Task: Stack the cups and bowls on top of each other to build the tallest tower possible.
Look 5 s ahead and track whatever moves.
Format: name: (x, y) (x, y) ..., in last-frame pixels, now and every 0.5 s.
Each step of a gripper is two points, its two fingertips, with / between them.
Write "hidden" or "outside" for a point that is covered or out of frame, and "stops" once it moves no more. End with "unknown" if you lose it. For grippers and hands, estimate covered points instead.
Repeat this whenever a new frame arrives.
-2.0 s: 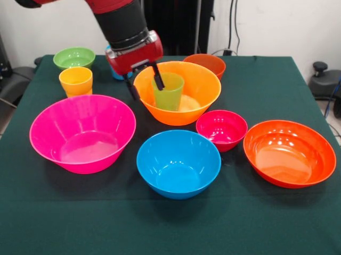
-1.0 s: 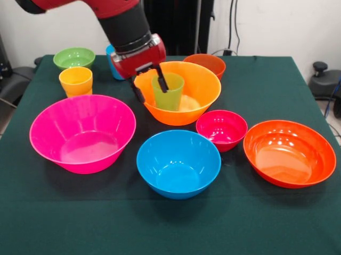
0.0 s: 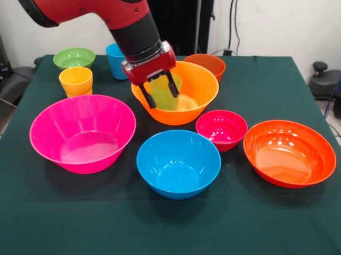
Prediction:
gripper: (176, 97)/(159, 106) (185, 95)/(168, 104) (171, 82)/(152, 90) (162, 70)/(142, 77) (156, 81)/(135, 89) (154, 85)/(133, 94) (155, 108)/(133, 118) (174, 166)/(152, 175) (162, 170)/(141, 178) (125, 161)/(104, 168) (131, 149)/(109, 157)

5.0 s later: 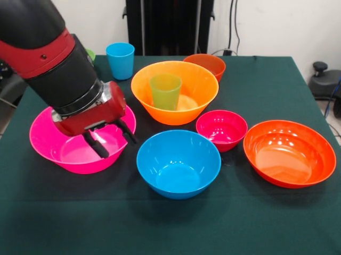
large pink bowl: (83, 133) (83, 133) (83, 133) (83, 133) (83, 133) (83, 133) (86, 131) stops
gripper: (134, 146)/(113, 155) (146, 147)/(125, 156) (152, 143)/(132, 152) (151, 112)/(131, 121) (146, 113)/(127, 122) (152, 125)/(133, 134) (159, 131)/(140, 139) (157, 133)/(139, 142) (156, 133)/(138, 141) (152, 131)/(132, 139) (127, 113)/(106, 118)

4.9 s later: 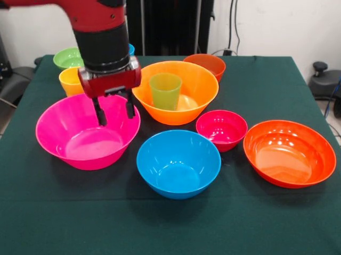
large pink bowl: (88, 130) (88, 130) (88, 130) (88, 130) (88, 130) (88, 130) (93, 127) (98, 123) stops
gripper: (135, 123)/(115, 129) (122, 99)/(100, 101) (113, 103)/(90, 104) (110, 110)/(88, 110) (132, 95)/(112, 94) (130, 102)/(110, 102) (127, 112)/(108, 112) (143, 115)/(124, 116) (136, 110)/(117, 110) (119, 99)/(99, 98) (130, 99)/(110, 98)

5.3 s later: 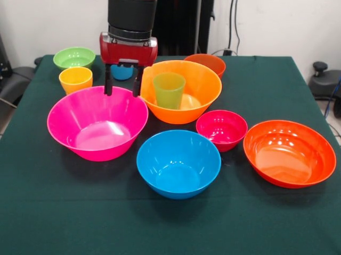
gripper: (135, 97)/(114, 96) (142, 95)/(122, 95) (152, 96)/(131, 96) (150, 107)/(130, 107) (145, 121)/(126, 121) (147, 123)/(128, 124) (145, 112)/(124, 111) (147, 109)/(127, 109) (160, 111)/(140, 111) (158, 112)/(139, 112) (152, 120)/(133, 120)

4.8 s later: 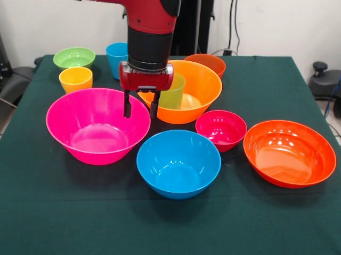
large pink bowl: (98, 125) (100, 123) (93, 131) (92, 132) (91, 132) (81, 133) (81, 133) (79, 133) (79, 133) (78, 129) (77, 107)
gripper: (153, 117)/(134, 117) (153, 121)/(134, 122) (156, 122)/(138, 123) (160, 121)/(141, 121) (143, 121)/(124, 121) (135, 126)/(116, 126) (141, 136)/(122, 136) (134, 139)/(129, 139) (128, 138)/(127, 138) (125, 133)/(125, 133) (127, 110)/(127, 110)

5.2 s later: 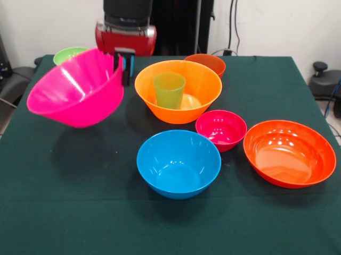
large pink bowl: (77, 89) (69, 50) (88, 27) (124, 9) (139, 16) (147, 28) (155, 24) (157, 28) (160, 40) (162, 49) (162, 50)
gripper: (124, 88)/(124, 88) (115, 48)/(115, 48) (135, 20)/(135, 20) outside (190, 3)/(190, 3) (196, 18)/(196, 18) (200, 15)/(200, 15) (201, 17)/(201, 17) (203, 34)/(203, 34) (204, 44)/(204, 44) (204, 45)/(204, 45)

